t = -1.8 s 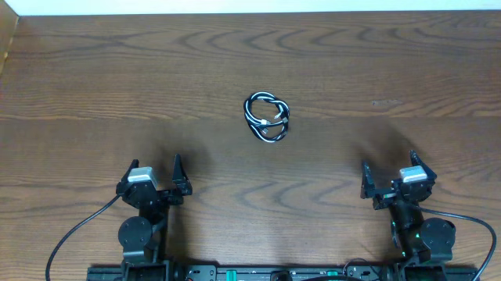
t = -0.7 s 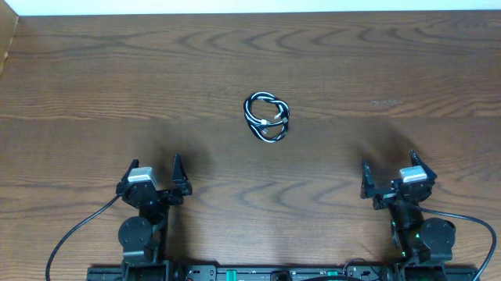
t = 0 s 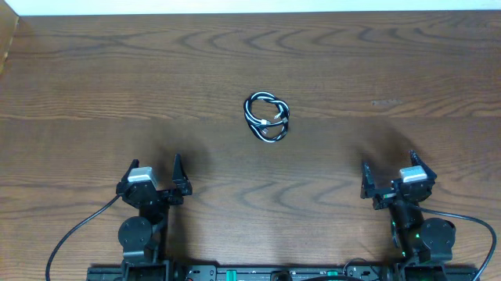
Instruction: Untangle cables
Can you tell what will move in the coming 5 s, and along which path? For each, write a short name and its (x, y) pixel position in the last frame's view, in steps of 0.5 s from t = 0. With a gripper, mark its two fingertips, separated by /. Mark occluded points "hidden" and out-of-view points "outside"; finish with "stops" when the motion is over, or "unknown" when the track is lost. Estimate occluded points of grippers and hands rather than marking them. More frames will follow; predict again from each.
robot's left gripper: (142, 161)/(181, 157) (142, 161)/(181, 157) (142, 160)/(181, 157) (138, 142)/(180, 140) (181, 104)/(217, 116) (222, 89)/(255, 96) (231, 91)/(259, 92) (243, 102)/(263, 98) (243, 115)/(262, 109) (248, 118)/(260, 112) (257, 117)/(258, 116)
robot's right gripper: (364, 161)/(408, 152) (364, 161)/(408, 152) (363, 160)/(407, 151) (372, 151)/(420, 141) (352, 123)/(392, 108) (336, 102)/(367, 95) (339, 93)/(367, 90) (334, 84)/(355, 90) (303, 69)/(320, 77) (306, 78)/(324, 86) (306, 80)/(325, 88)

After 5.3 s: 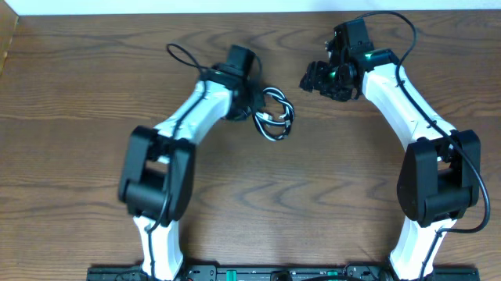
black cable: (272, 114) (287, 105) (303, 98) (323, 112) (327, 112) (327, 115) (322, 123) (312, 124) (302, 124) stops
white cable: (272, 114) (285, 103) (297, 94) (315, 111) (323, 113) (322, 116) (317, 120) (309, 123) (300, 125) stops
robot's left gripper: (258, 107)/(259, 107) (278, 89)/(280, 89) (274, 83)/(275, 83) (259, 111)/(270, 108) (261, 101)/(280, 98) (258, 104)/(277, 100) (262, 96)/(281, 92) (263, 97)/(282, 92) (271, 106)/(284, 103) (275, 109)/(286, 108) (275, 110)/(283, 109)
robot's right gripper: (301, 84)/(322, 91) (294, 89)/(313, 94) (322, 107)/(323, 107) (332, 120)/(336, 120) (319, 108)/(336, 111) (315, 125)/(323, 125) (315, 128)/(315, 128) (318, 100)/(336, 100) (333, 94)/(353, 97) stops

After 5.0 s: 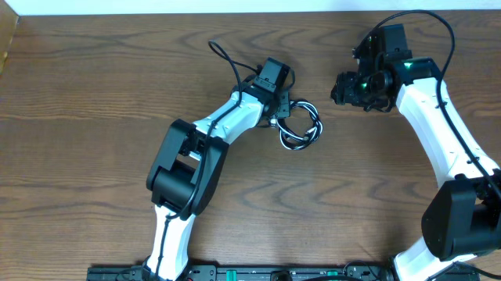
white cable: (299, 125) (305, 130) (300, 128) (297, 123) (292, 119) (293, 118) (300, 120) (306, 123) stops
robot's left gripper: (276, 110)/(284, 109) (284, 116)/(285, 116) (287, 95)/(288, 94) (284, 86)/(285, 85) (287, 87)/(288, 87) (270, 92)/(273, 90) (278, 100)/(288, 99) (293, 114)/(303, 113) (295, 106)/(296, 105) (296, 87)/(297, 87) (283, 106)/(301, 106)
robot's right gripper: (333, 94)/(355, 97) (327, 103)/(350, 106) (313, 113)/(331, 117) (310, 119)/(327, 121) (300, 106)/(307, 106) (306, 111)/(306, 111) (323, 115)/(323, 115) (325, 115)/(325, 115) (331, 114)/(331, 114) (329, 113)/(329, 113) (329, 109)/(349, 115)

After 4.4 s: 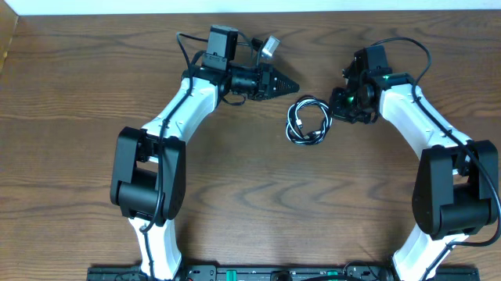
black cable: (309, 120) (309, 120) (309, 120) (309, 120) (309, 120) (317, 124) stops
white cable: (308, 121) (308, 121) (308, 121) (308, 121) (309, 121) (319, 126) stops
robot's left gripper: (299, 88)/(299, 88) (280, 104)/(298, 103) (278, 114)/(290, 115) (277, 116)/(290, 116) (283, 118)/(291, 119) (283, 106)/(298, 108) (307, 114)/(317, 119) (300, 107)/(311, 110) (301, 110)/(310, 112) (305, 111)/(306, 112) (284, 105)/(286, 105)
robot's right gripper: (331, 113)/(331, 113) (326, 109)/(347, 115) (331, 111)/(347, 115) (329, 111)/(347, 116) (329, 111)/(348, 116) (329, 111)/(348, 115) (331, 110)/(349, 115) (332, 111)/(350, 116) (331, 109)/(351, 114) (335, 124)/(344, 126) (338, 128)/(339, 128)

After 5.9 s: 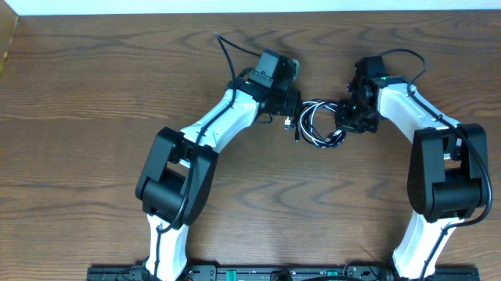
black cable: (322, 123) (322, 123) (322, 123) (324, 122) (302, 118) (284, 92) (284, 93) (296, 108) (317, 103) stops
white cable: (319, 123) (321, 123) (321, 123) (324, 122) (303, 118) (286, 92) (285, 94) (298, 107) (319, 102) stops
robot's left gripper: (294, 105)/(305, 106) (309, 127)/(321, 126) (305, 124)/(318, 123) (313, 120)/(317, 120) (295, 97)/(296, 97) (279, 74)/(280, 73) (280, 75)/(281, 74) (268, 87)/(270, 86) (276, 85)/(286, 91) (317, 103)/(325, 111) (284, 87)/(308, 88)
robot's right gripper: (340, 127)/(344, 128) (337, 126)/(344, 128) (336, 126)/(344, 128) (336, 126)/(345, 128) (319, 118)/(327, 120) (306, 84)/(318, 87) (285, 94)/(296, 97) (310, 112)/(310, 112) (338, 101)/(338, 101) (335, 99)/(335, 99) (335, 98)/(335, 98)

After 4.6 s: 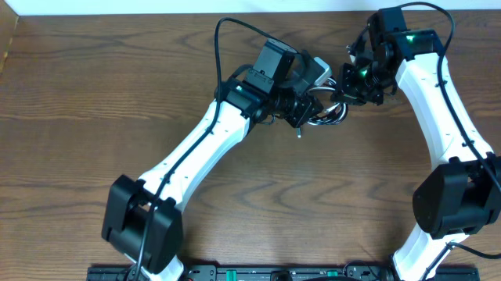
black cable: (320, 101) (320, 101) (315, 99) (289, 92) (301, 94) (296, 90) (281, 88) (275, 87) (271, 85) (233, 81) (249, 93)
white cable: (323, 100) (322, 100) (317, 99) (294, 94) (303, 94) (297, 91) (283, 90) (277, 89) (272, 85) (236, 83) (251, 95)
robot's left gripper: (317, 101)/(325, 108) (281, 87)/(305, 86) (298, 103)/(306, 101) (287, 87)/(289, 86) (296, 86)/(297, 86) (294, 83)/(295, 83) (276, 78)/(277, 78) (272, 79)/(273, 79) (252, 73)/(253, 73) (220, 70)/(221, 69) (248, 85)/(249, 84)
robot's right gripper: (334, 99)/(334, 99) (335, 97)/(335, 97) (335, 97)/(335, 97) (338, 92)/(349, 95) (315, 78)/(331, 79) (309, 82)/(323, 84) (304, 72)/(317, 72) (282, 83)/(298, 80) (296, 90)/(313, 95) (326, 89)/(344, 94) (273, 88)/(285, 82)

